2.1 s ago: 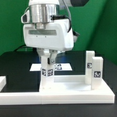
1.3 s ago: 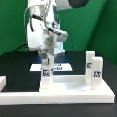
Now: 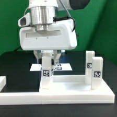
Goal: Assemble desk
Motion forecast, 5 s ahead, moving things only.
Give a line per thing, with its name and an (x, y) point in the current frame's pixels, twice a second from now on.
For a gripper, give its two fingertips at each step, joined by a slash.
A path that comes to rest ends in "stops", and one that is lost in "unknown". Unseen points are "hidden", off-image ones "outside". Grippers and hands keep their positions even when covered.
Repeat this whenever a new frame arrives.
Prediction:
white desk leg: (47, 73) (44, 72) (42, 72) (42, 72) (42, 72) (40, 72) (39, 72) (43, 73) (46, 74) stops
white desk top with attached legs: (72, 83) (70, 83) (69, 83) (69, 83) (69, 83) (68, 83) (67, 83) (71, 82) (72, 82) stops
gripper: (42, 64)/(53, 65) (44, 63)/(46, 64) (44, 63)/(42, 65) (46, 65)/(52, 66) (34, 65)/(50, 64) (26, 63)/(46, 60) (32, 62)/(40, 61) (39, 64)/(42, 65) (46, 63)/(45, 65) (45, 62)/(52, 65) (38, 63)/(54, 65)

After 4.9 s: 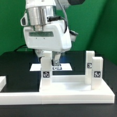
gripper: (42, 63)/(54, 65) (37, 65)/(53, 65) (40, 65)/(47, 66) (44, 65)/(45, 67) (46, 64)/(43, 67) (47, 63)/(53, 68) (38, 65)/(55, 68) (39, 66)/(51, 67) (41, 66)/(46, 68) (43, 66)/(41, 68) (44, 65)/(40, 68)

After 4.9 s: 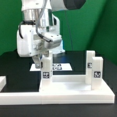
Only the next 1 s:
gripper: (44, 66)/(40, 68) (46, 65)/(37, 68) (44, 43)/(34, 43)

